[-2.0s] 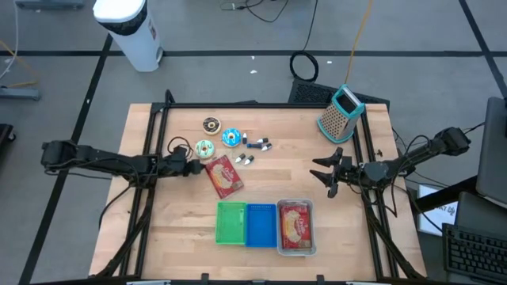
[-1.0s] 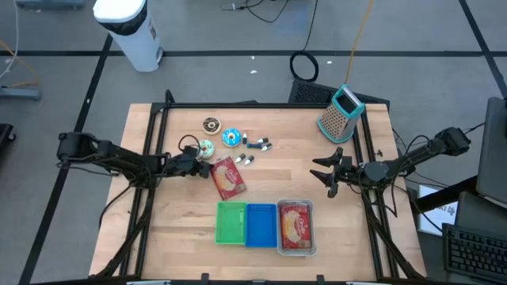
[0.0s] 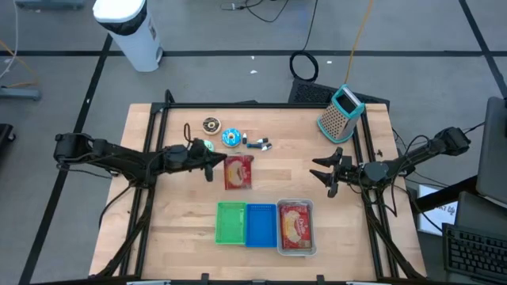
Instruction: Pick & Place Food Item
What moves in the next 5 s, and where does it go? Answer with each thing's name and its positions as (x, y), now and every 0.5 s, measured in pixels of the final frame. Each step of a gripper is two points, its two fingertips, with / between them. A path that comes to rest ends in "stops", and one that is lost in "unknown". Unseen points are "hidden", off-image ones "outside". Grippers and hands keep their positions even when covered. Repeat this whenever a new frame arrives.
red snack packet: (238, 172) (246, 173) (254, 175) (257, 175) (253, 178) (257, 174) (258, 175) (256, 177) (259, 181) (276, 202) (292, 224)
robot's left gripper: (228, 156)/(228, 156) (242, 158)/(242, 158) (253, 166)/(253, 166) (256, 166)/(256, 166) (256, 165)/(256, 165) (256, 164)/(256, 164) (256, 164)/(256, 164) (256, 164)/(256, 164) (253, 162)/(253, 171) (243, 157)/(244, 169) (243, 157)/(244, 168)
robot's right gripper: (310, 171)/(312, 162) (311, 168)/(313, 160) (300, 172)/(303, 162) (279, 179)/(282, 166) (266, 190)/(268, 175) (266, 187)/(268, 173) (267, 179)/(269, 171) (268, 176)/(268, 175) (270, 177)/(270, 177) (291, 198)/(291, 198) (311, 224)/(310, 224)

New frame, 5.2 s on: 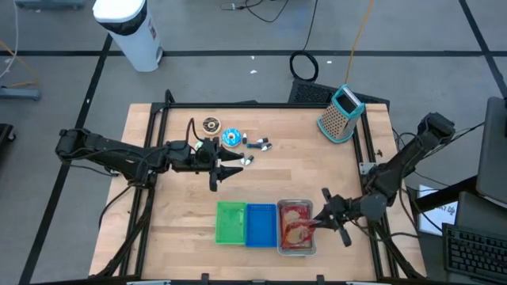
robot's right gripper: (310, 225)/(309, 225) (305, 227)/(305, 226) (304, 224)/(304, 223) (304, 220)/(304, 220) (305, 215)/(305, 214) (305, 215)/(305, 215) (305, 215)/(305, 215) (304, 219)/(304, 219) stops

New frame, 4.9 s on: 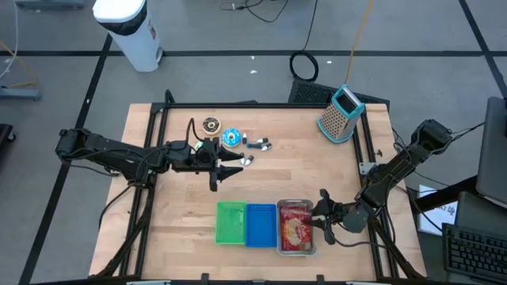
robot's left gripper: (243, 157)/(244, 168) (243, 157)/(244, 168) (243, 157)/(244, 168) (243, 157)/(244, 168) (243, 157)/(244, 168) (243, 157)/(244, 168) (243, 157)/(244, 168) (243, 157)/(244, 168) (243, 155)/(244, 167) (230, 145)/(236, 152) (188, 138)/(198, 141)
robot's right gripper: (303, 222)/(303, 217) (303, 224)/(303, 215) (303, 224)/(303, 214) (303, 221)/(303, 211) (303, 221)/(303, 211) (304, 221)/(303, 211) (304, 220)/(304, 210) (304, 218)/(304, 208) (296, 196)/(297, 184) stops

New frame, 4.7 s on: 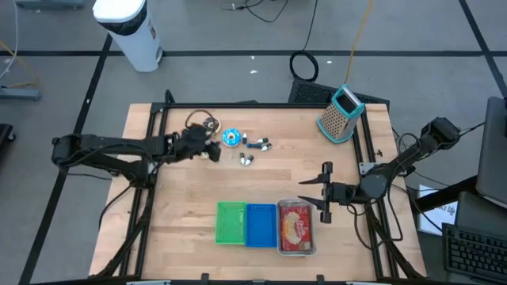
mint green donut: (204, 149) (204, 149) (204, 149) (206, 149) (211, 155) (229, 175) (245, 211) (257, 222) (260, 218) (261, 212) (261, 207)
robot's left gripper: (210, 136)/(219, 141) (192, 140)/(202, 143) (195, 147)/(204, 150) (199, 147)/(204, 149) (207, 154)/(210, 156) (232, 168)/(233, 170) (248, 211)/(247, 216) (261, 216)/(261, 221) (261, 202)/(261, 206) (261, 201)/(261, 205) (261, 197)/(262, 207)

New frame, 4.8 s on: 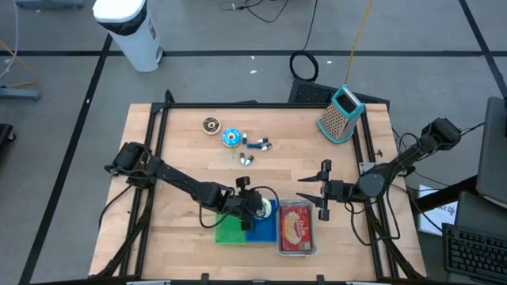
robot's left gripper: (261, 199)/(262, 205) (260, 193)/(262, 205) (260, 191)/(262, 202) (261, 191)/(262, 201) (239, 161)/(243, 172) (204, 119)/(214, 125) (199, 113)/(210, 116) (202, 123)/(211, 125) (205, 127)/(214, 129) (209, 124)/(212, 125) (214, 116)/(215, 117)

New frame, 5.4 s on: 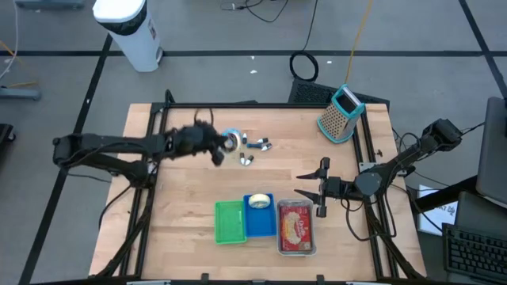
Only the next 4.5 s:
chocolate donut: (229, 142) (236, 176) (256, 203) (259, 207) stops
robot's left gripper: (228, 138)/(228, 139) (234, 170)/(234, 170) (255, 196)/(255, 196) (258, 202)/(258, 203) (260, 205)/(260, 206) (262, 205)/(262, 206) (260, 205)/(260, 206) (261, 201)/(261, 206) stops

